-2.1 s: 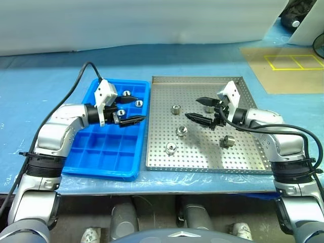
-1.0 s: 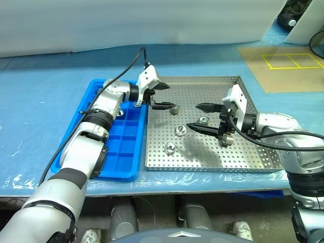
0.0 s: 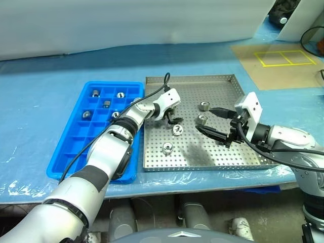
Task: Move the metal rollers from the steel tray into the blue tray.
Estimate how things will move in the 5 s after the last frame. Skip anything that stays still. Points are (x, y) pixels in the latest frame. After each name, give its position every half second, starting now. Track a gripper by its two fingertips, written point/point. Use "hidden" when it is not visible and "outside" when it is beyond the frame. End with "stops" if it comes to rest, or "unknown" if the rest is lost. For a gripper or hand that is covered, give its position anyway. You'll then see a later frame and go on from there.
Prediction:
metal roller: (171, 110) (171, 110) (169, 110) (160, 109) (126, 108) (86, 119) (84, 126) (93, 135) hidden hidden (74, 147)
metal roller: (177, 130) (177, 130) (177, 130) (177, 131) (179, 131) (190, 133) (192, 133) (193, 134) (190, 132) (185, 131) (178, 130)
metal roller: (168, 148) (168, 148) (167, 149) (167, 149) (169, 149) (178, 150) (180, 150) (181, 150) (178, 149) (174, 148) (168, 148)
metal roller: (201, 120) (201, 120) (201, 120) (201, 120) (204, 121) (216, 125) (218, 126) (219, 127) (216, 124) (210, 122) (202, 120)
metal roller: (224, 139) (224, 139) (224, 138) (223, 138) (227, 140) (239, 148) (240, 149) (241, 149) (238, 146) (233, 143) (225, 138)
blue compartment tray: (100, 130) (100, 130) (99, 130) (98, 130) (102, 129) (116, 124) (118, 123) (119, 123) (115, 124) (110, 125) (100, 129)
left gripper: (177, 105)/(184, 119) (175, 107)/(181, 120) (172, 107)/(177, 116) (164, 105)/(169, 113) (129, 102)/(135, 113) (91, 112)/(97, 122) (89, 119)/(96, 128) (85, 122)/(97, 133) (119, 103)/(129, 118) (154, 92)/(161, 110) (182, 110)/(185, 129)
right gripper: (209, 110)/(195, 127) (211, 110)/(198, 127) (212, 108)/(199, 124) (209, 104)/(196, 121) (187, 98)/(178, 115) (164, 96)/(159, 114) (163, 99)/(159, 118) (163, 102)/(159, 120) (178, 103)/(172, 121) (194, 107)/(185, 125) (210, 120)/(199, 138)

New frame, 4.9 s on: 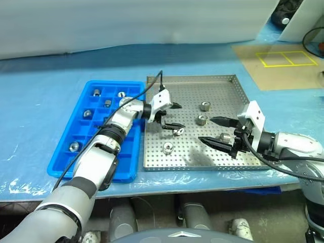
metal roller: (74, 147) (73, 148) (73, 148) (73, 148) hidden (88, 138) (87, 138) (87, 138) (89, 137) hidden (73, 148)
metal roller: (178, 130) (177, 130) (177, 130) (176, 128) (145, 102) (101, 113) (104, 118) (110, 122) (114, 121) hidden (98, 129)
metal roller: (168, 148) (167, 148) (167, 148) (167, 149) (168, 149) (176, 150) (178, 150) (178, 149) (179, 149) (171, 149) (168, 149)
metal roller: (225, 138) (223, 137) (223, 137) (223, 137) (225, 139) (237, 146) (239, 146) (238, 146) (239, 146) (229, 141) (225, 138)
blue compartment tray: (101, 129) (99, 130) (99, 130) (99, 130) (100, 129) (114, 125) (116, 124) (115, 124) (117, 124) (105, 127) (100, 129)
left gripper: (182, 107)/(186, 127) (183, 119)/(184, 139) (182, 125)/(182, 138) (180, 124)/(181, 135) (150, 97)/(154, 108) (105, 107)/(110, 117) (107, 113)/(113, 121) (107, 111)/(116, 123) (122, 91)/(132, 106) (174, 106)/(177, 125) (181, 127)/(179, 145)
right gripper: (209, 119)/(198, 138) (214, 122)/(201, 141) (216, 119)/(202, 137) (213, 118)/(199, 136) (193, 112)/(184, 130) (172, 109)/(168, 128) (169, 109)/(166, 128) (171, 108)/(166, 127) (174, 108)/(169, 127) (194, 111)/(185, 129) (210, 118)/(197, 136)

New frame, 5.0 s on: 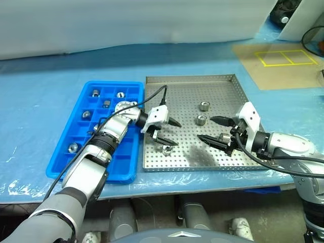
metal roller: (73, 148) (72, 149) (72, 150) (70, 152) (69, 152) (74, 149) (83, 142) (92, 136) (91, 137) (92, 136) hidden
metal roller: (98, 129) (97, 129) (96, 130) (95, 131) (94, 132) hidden hidden (117, 121) (115, 122) (117, 121) hidden
metal roller: (168, 149) (166, 149) (165, 149) (165, 146) (167, 134) (144, 130) (112, 142) (86, 153) (98, 151) (103, 155) hidden
blue compartment tray: (100, 129) (99, 130) (98, 131) (96, 132) (95, 132) (101, 130) (111, 127) (120, 124) (119, 124) (120, 124) (115, 125)
left gripper: (181, 127)/(179, 145) (178, 137)/(173, 155) (175, 143)/(168, 161) (174, 144)/(170, 155) (176, 130)/(175, 141) (152, 125)/(153, 136) (120, 135)/(123, 145) (93, 145)/(98, 155) (103, 143)/(108, 153) (106, 120)/(115, 136) (128, 112)/(135, 129)
right gripper: (210, 118)/(197, 136) (211, 119)/(198, 135) (210, 119)/(197, 136) (209, 118)/(196, 136) (206, 115)/(193, 132) (187, 113)/(180, 132) (163, 112)/(161, 133) (143, 113)/(145, 136) (148, 113)/(149, 135) (150, 112)/(151, 135) (167, 111)/(164, 130)

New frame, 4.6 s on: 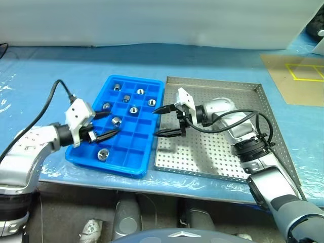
metal roller: (92, 136) hidden hidden hidden hidden hidden (76, 145) (83, 140) (91, 136) stops
metal roller: (117, 121) hidden hidden hidden hidden hidden (102, 128) (108, 124) (115, 121) stops
metal roller: (103, 154) hidden hidden (92, 159) (91, 159) (91, 159) (92, 159) (98, 155) (103, 152) (104, 151) (105, 150)
metal roller: hidden hidden hidden (202, 120) (202, 120) (201, 119) (181, 104) (143, 105) (134, 114) (127, 126) (123, 137)
metal roller: hidden hidden hidden (225, 139) (225, 141) (225, 143) (227, 145) hidden (242, 154) stops
metal roller: hidden hidden hidden (206, 107) (205, 106) (204, 105) hidden hidden (223, 111) stops
blue compartment tray: (120, 124) (113, 125) (107, 127) (101, 129) (101, 129) (101, 129) (103, 128) (111, 126) (119, 124) stops
left gripper: (111, 113)/(121, 130) (132, 112)/(139, 129) (152, 111)/(157, 129) (167, 111)/(170, 128) (165, 110)/(169, 128) (163, 109)/(167, 127) (136, 103)/(141, 121) (108, 108)/(118, 125) (94, 111)/(105, 128) (93, 113)/(106, 129) (93, 115)/(106, 132)
right gripper: (152, 112)/(153, 134) (171, 111)/(167, 129) (189, 109)/(181, 123) (205, 110)/(194, 119) (200, 111)/(191, 119) (195, 113)/(188, 119) (172, 95)/(166, 104) (131, 98)/(127, 107) (123, 108)/(118, 118) (115, 116)/(111, 129) (111, 123)/(106, 140)

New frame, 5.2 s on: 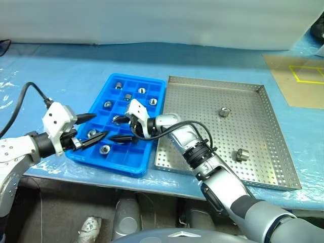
metal roller: (92, 134) (85, 139) (78, 144) (73, 148) (74, 147) hidden hidden hidden hidden hidden hidden
metal roller: (117, 120) hidden hidden hidden hidden hidden hidden hidden (107, 123) (109, 122) (111, 121)
metal roller: (105, 149) hidden hidden hidden hidden hidden (90, 161) (91, 158) (92, 156) (93, 156) (94, 155)
metal roller: (122, 139) (117, 142) (113, 145) (110, 148) (111, 148) (110, 149) (110, 148) (111, 145) (113, 144) (115, 142) (117, 142)
metal roller: (243, 155) (235, 151) (226, 146) (221, 142) (224, 139) (222, 138) (215, 132) (179, 122) (150, 114) (142, 114) (138, 119)
metal roller: (225, 112) (216, 109) (207, 107) (201, 105) (203, 106) (201, 105) (202, 105) (210, 107) (216, 109) (218, 110) (220, 110)
blue compartment tray: (121, 123) (113, 125) (105, 128) (99, 129) (100, 129) (99, 130) (100, 130) (106, 127) (110, 126) (111, 125) (114, 124)
left gripper: (97, 115)/(109, 131) (126, 113)/(135, 130) (156, 111)/(160, 129) (178, 110)/(179, 128) (172, 112)/(175, 130) (170, 112)/(173, 129) (159, 110)/(163, 127) (127, 111)/(135, 127) (102, 112)/(112, 129) (102, 111)/(114, 127) (105, 109)/(116, 124)
right gripper: (112, 120)/(108, 138) (156, 122)/(147, 137) (200, 124)/(187, 136) (234, 126)/(218, 136) (228, 130)/(215, 140) (224, 133)/(213, 141) (215, 128)/(206, 135) (178, 117)/(172, 126) (147, 110)/(144, 120) (139, 109)/(137, 120) (134, 112)/(132, 125)

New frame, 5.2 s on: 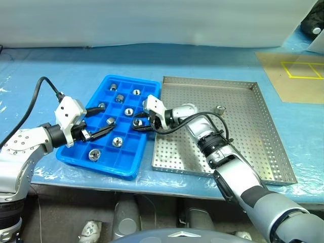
metal roller: hidden hidden hidden hidden hidden hidden (76, 141) (80, 137) (93, 131) (97, 128) (95, 130)
metal roller: (111, 121) (110, 122) (107, 124) hidden hidden hidden (102, 125) (107, 123) (117, 119) (123, 117) (120, 117)
metal roller: (94, 155) (94, 151) (92, 152) hidden hidden hidden (87, 156) (91, 153) (100, 148) (105, 145) (103, 145)
metal roller: (117, 142) (116, 142) (114, 143) (109, 145) (109, 145) (109, 145) (110, 145) (113, 143) (121, 139) (127, 138) (125, 138)
metal roller: (138, 123) (135, 129) (132, 129) (129, 130) (129, 130) (130, 131) (130, 131) (132, 130) hidden hidden hidden
metal roller: (220, 110) (219, 110) (215, 108) (208, 106) (208, 106) (200, 105) (175, 99) (140, 116) (123, 143) (132, 147) (135, 148)
blue compartment tray: (114, 124) (113, 124) (110, 125) (103, 127) (103, 127) (104, 127) (105, 127) (110, 125) (122, 121) (128, 120) (126, 120)
left gripper: (106, 108)/(116, 124) (115, 106)/(125, 122) (147, 100)/(154, 116) (160, 101)/(167, 117) (161, 102)/(168, 118) (154, 101)/(160, 118) (134, 99)/(140, 118) (114, 110)/(122, 129) (96, 131)/(107, 150) (99, 127)/(110, 147) (105, 127)/(115, 146)
right gripper: (134, 115)/(132, 128) (148, 102)/(142, 118) (204, 85)/(191, 94) (212, 94)/(200, 99) (209, 98)/(198, 103) (198, 100)/(191, 105) (169, 93)/(164, 103) (133, 111)/(132, 124) (113, 139)/(116, 153) (121, 145)/(125, 157) (126, 145)/(129, 157)

